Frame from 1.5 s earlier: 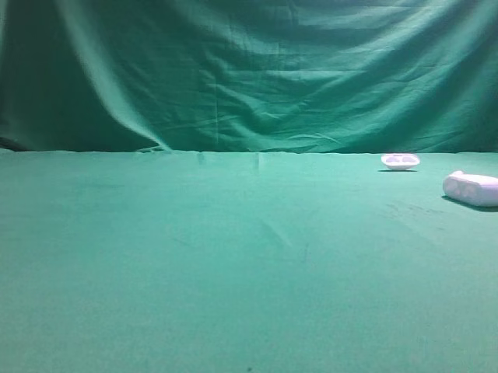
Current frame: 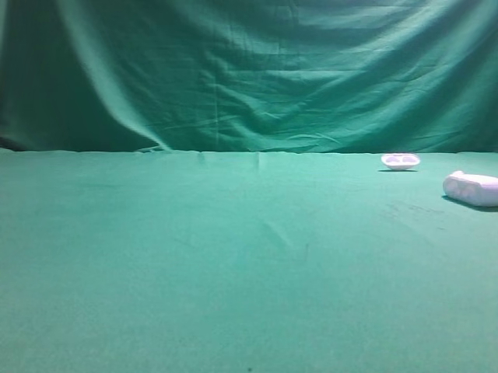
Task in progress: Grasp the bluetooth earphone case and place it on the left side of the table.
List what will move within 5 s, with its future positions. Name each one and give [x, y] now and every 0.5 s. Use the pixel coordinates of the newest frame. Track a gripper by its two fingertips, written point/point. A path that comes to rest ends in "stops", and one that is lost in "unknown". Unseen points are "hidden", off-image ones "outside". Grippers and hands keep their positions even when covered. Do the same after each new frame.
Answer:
white earphone case: [474, 190] [474, 190] [474, 190] [474, 190] [474, 190] [474, 190] [474, 190] [445, 162] [367, 137] [135, 122] [36, 187]
black robot gripper: outside outside outside outside outside [435, 162]/[496, 162] [418, 204]/[496, 204] [405, 173]/[467, 169] [340, 146]/[389, 140] [107, 128]/[161, 128] [25, 170]/[82, 167]

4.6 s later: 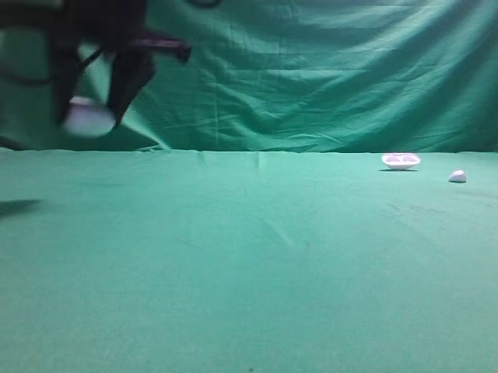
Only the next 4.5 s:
white earphone case: [89, 119] [36, 188] [31, 191] stops
black robot gripper: [60, 124]/[115, 125] [40, 148]/[93, 146] [116, 41]/[146, 42] outside outside outside outside outside outside outside

